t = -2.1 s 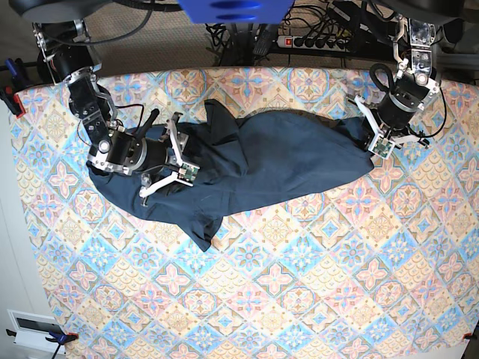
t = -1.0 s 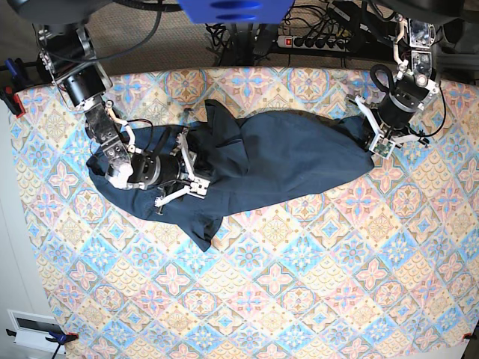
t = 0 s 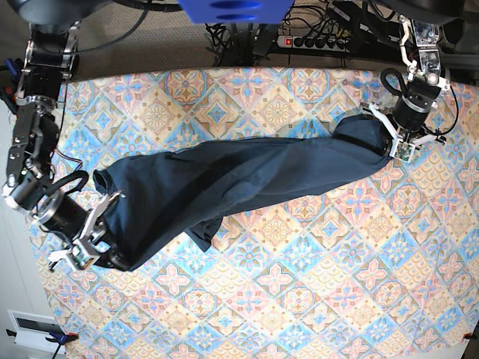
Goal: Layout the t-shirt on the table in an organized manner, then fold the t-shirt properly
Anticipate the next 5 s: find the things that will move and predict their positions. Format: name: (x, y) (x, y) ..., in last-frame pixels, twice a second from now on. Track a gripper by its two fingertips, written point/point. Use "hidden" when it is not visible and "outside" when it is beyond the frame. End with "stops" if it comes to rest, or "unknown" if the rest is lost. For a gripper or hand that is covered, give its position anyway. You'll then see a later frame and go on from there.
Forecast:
dark blue t-shirt: (228, 183) (223, 212) (223, 208) (225, 208) (228, 206) (228, 206) (228, 206) (228, 206) (244, 211) (268, 227) (273, 234)
robot's left gripper: (387, 159)/(381, 156) (425, 177)/(418, 176) (445, 195)/(440, 195) (431, 182)/(426, 181) (414, 172)/(400, 168) (404, 190)/(391, 188) (395, 184)/(379, 186) (370, 189)/(355, 193) (364, 245)/(363, 245) (406, 290)/(401, 291) (438, 251)/(422, 256)
robot's right gripper: (126, 262)/(125, 263) (95, 310)/(94, 310) (144, 328)/(143, 329) (137, 324)/(133, 326) (147, 296)/(134, 302) (160, 247)/(146, 255) (160, 240)/(146, 249) (161, 243)/(148, 252) (162, 218)/(148, 226) stops

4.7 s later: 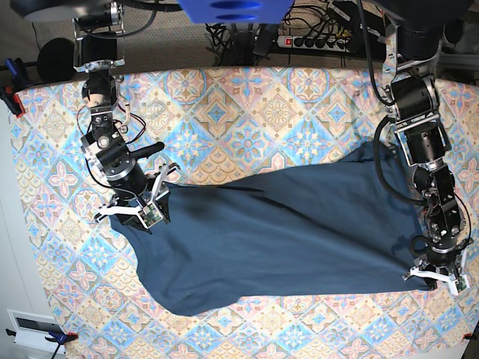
dark blue t-shirt: (275, 236) (271, 232) (268, 229) (267, 230) (263, 233) (264, 233) (281, 221) (288, 217) stops
robot's left gripper: (437, 285)/(426, 290) (427, 227)/(411, 231) (417, 156)/(401, 161) (407, 149)/(394, 157) (377, 162)/(367, 168) (380, 192)/(379, 192) (457, 176)/(456, 176) (452, 174)/(451, 175) stops
robot's right gripper: (161, 219)/(147, 227) (167, 216)/(153, 225) (173, 214)/(160, 223) (174, 207)/(161, 217) (173, 207)/(159, 216) (171, 203)/(158, 212) (166, 181)/(153, 185) (168, 163)/(155, 166) (173, 160)/(161, 162) (185, 168)/(173, 171) (146, 195)/(145, 195)

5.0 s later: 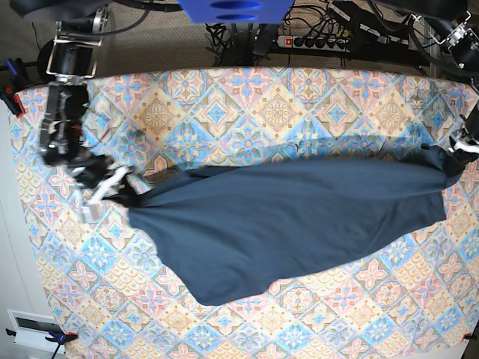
dark blue t-shirt: (284, 217) (266, 212) (258, 215) (256, 215) (256, 215) (256, 215) (256, 215) (256, 215) (252, 212) (252, 202) (253, 192)
robot's left gripper: (450, 176)/(449, 177) (444, 197)/(443, 198) (402, 206)/(401, 206) (404, 204)/(402, 204) (404, 204)/(403, 205) (404, 201)/(403, 201) (404, 201)/(403, 201) (404, 201)/(403, 201) (404, 201)/(403, 201) (405, 183)/(404, 184) (411, 141)/(404, 143)
robot's right gripper: (146, 195)/(145, 195) (95, 245)/(94, 245) (126, 222)/(118, 225) (131, 188)/(120, 193) (156, 168)/(146, 169) (161, 189)/(149, 190) (173, 186)/(160, 186) (181, 182)/(178, 182) (138, 190)/(137, 190) (95, 165)/(94, 165) (102, 164)/(102, 164)

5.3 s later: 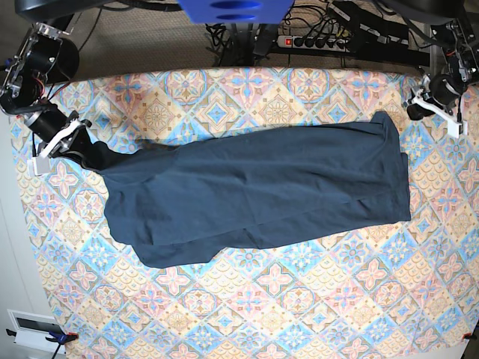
dark blue t-shirt: (254, 191) (261, 190) (263, 192) (263, 192) (263, 192) (263, 191) (267, 178) (257, 170) (253, 175) (266, 174) (276, 172)
robot's left gripper: (416, 120)/(408, 122) (399, 112)/(387, 112) (386, 107)/(374, 106) (355, 110)/(343, 108) (346, 117)/(338, 117) (364, 123)/(363, 123) (379, 86)/(379, 85) (371, 72)/(370, 72) (420, 102)/(420, 102) (422, 95)/(422, 95) (425, 91)/(415, 88)
robot's right gripper: (102, 163)/(101, 163) (95, 178)/(94, 179) (87, 189)/(87, 189) (87, 190)/(86, 190) (87, 191)/(86, 191) (82, 192)/(81, 192) (84, 171)/(83, 171) (90, 138)/(89, 138) (94, 148)/(93, 148) (128, 142)/(128, 142) (126, 151)/(125, 151)

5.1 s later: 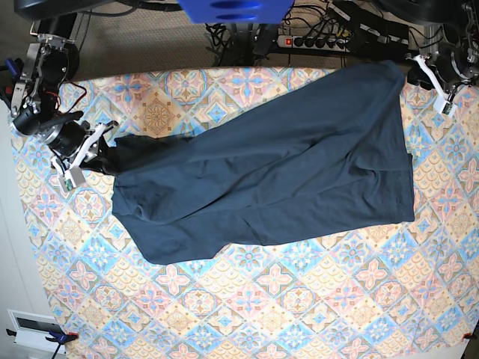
dark blue t-shirt: (278, 172) (280, 171) (281, 172) (280, 173) (278, 174) (278, 174) (278, 174) (278, 174) (278, 176) (268, 184) (260, 210)
robot's left gripper: (419, 87)/(408, 82) (410, 68)/(399, 63) (389, 126)/(378, 124) (360, 173)/(350, 171) (371, 221)/(360, 222) (403, 190)/(391, 189) (418, 97)/(407, 97) (382, 85)/(372, 86) (365, 94)/(356, 96) (343, 101)/(341, 101) (416, 217)/(415, 217)
robot's right gripper: (119, 166)/(118, 166) (101, 173)/(101, 173) (107, 197)/(107, 197) (107, 195)/(107, 195) (108, 200)/(108, 201) (108, 199)/(108, 199) (109, 201)/(108, 201) (111, 194)/(111, 195) (111, 198)/(111, 198) (110, 198)/(110, 198) (106, 240)/(106, 240)

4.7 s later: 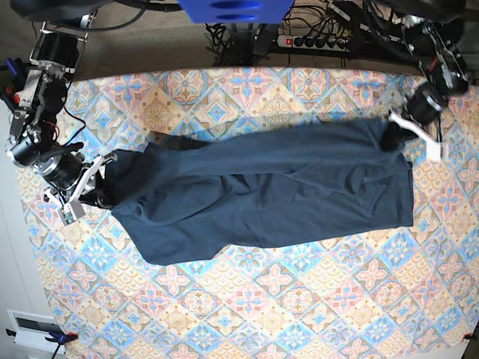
dark blue t-shirt: (262, 189) (258, 224) (253, 241) (248, 258) (243, 275) (260, 221) (269, 185) (271, 182) (275, 188) (283, 199) (278, 204)
robot's left gripper: (384, 147)/(383, 147) (411, 255)/(410, 256) outside outside (411, 269)/(410, 269) (408, 169)/(406, 169) (427, 142)/(426, 142) (425, 118)/(423, 118) (415, 131)/(414, 131) (418, 141)/(417, 142) (415, 174)/(414, 174)
robot's right gripper: (110, 199)/(110, 199) (95, 257)/(94, 257) outside outside (65, 284)/(64, 284) (96, 171)/(96, 171) (117, 105)/(116, 105) (125, 104)/(124, 104) (143, 140)/(142, 140) (140, 182)/(140, 182) (140, 183)/(140, 183)

